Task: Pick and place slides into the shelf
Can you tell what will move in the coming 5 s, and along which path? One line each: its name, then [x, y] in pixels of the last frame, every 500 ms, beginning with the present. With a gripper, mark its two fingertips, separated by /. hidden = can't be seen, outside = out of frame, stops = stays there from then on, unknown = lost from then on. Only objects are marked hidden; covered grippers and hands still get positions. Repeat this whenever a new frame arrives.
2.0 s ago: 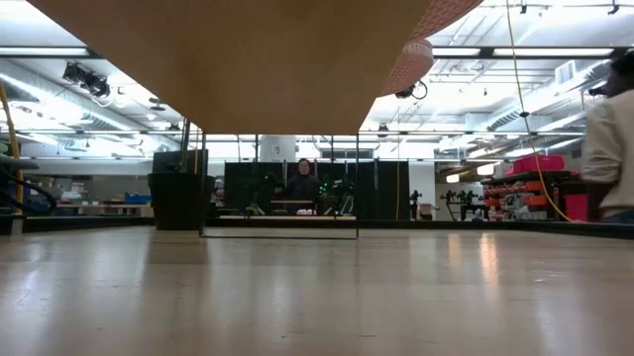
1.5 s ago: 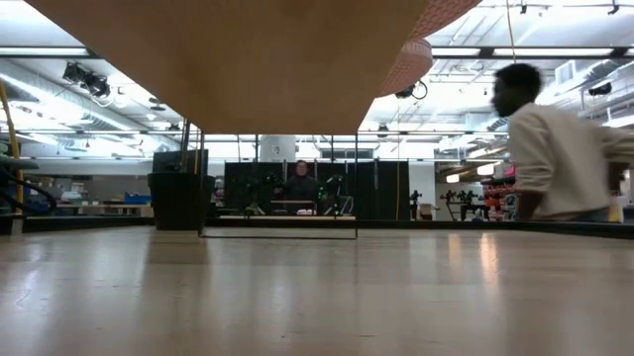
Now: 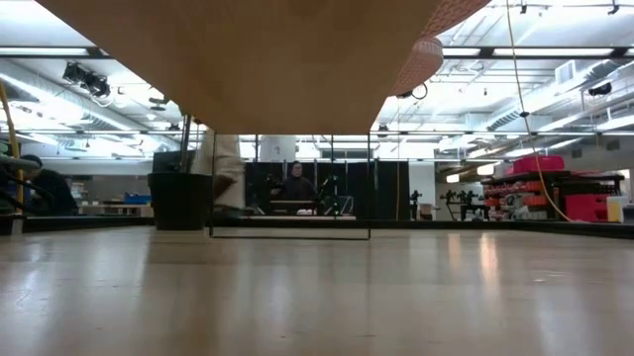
wooden shelf with black metal frame: [266, 77] [266, 77] [262, 77] [264, 77] [267, 76] [271, 76] [276, 75] [280, 76] [282, 76] [284, 77] [288, 77]
pink slide sandal: [396, 66] [396, 66] [393, 63] [398, 61] [404, 59] [413, 56] [422, 53] [426, 52] [426, 53] stops
pink slide sandal: [438, 9] [438, 9] [434, 7] [436, 5] [438, 4] [443, 3] [448, 1] [451, 1] [452, 2] [454, 3] [458, 3]

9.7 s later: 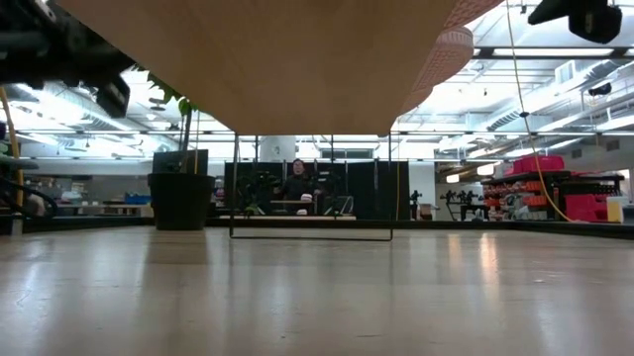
left gripper: [142, 52]/[141, 57] [152, 65]/[151, 70] [163, 80]/[161, 86] [169, 87]/[167, 93] stops
right gripper: [528, 19]/[531, 24] [534, 29]/[537, 34] [534, 35]/[537, 40] [536, 25]/[539, 30] [531, 33]/[533, 38] [519, 57]/[521, 62] [500, 59]/[502, 64] [494, 64]/[496, 70] [494, 50]/[496, 56] [501, 49]/[502, 55] [505, 71]/[506, 76]

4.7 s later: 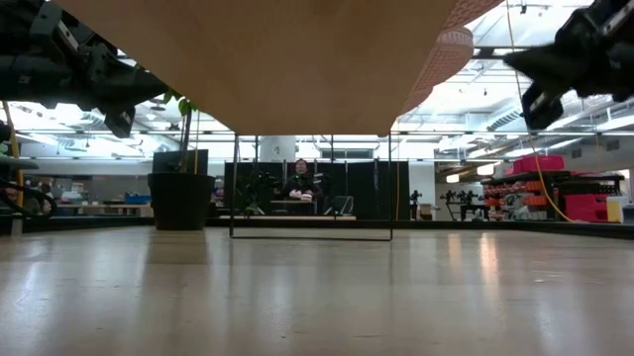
right gripper: [502, 56]/[504, 61] [506, 80]/[507, 86] stops

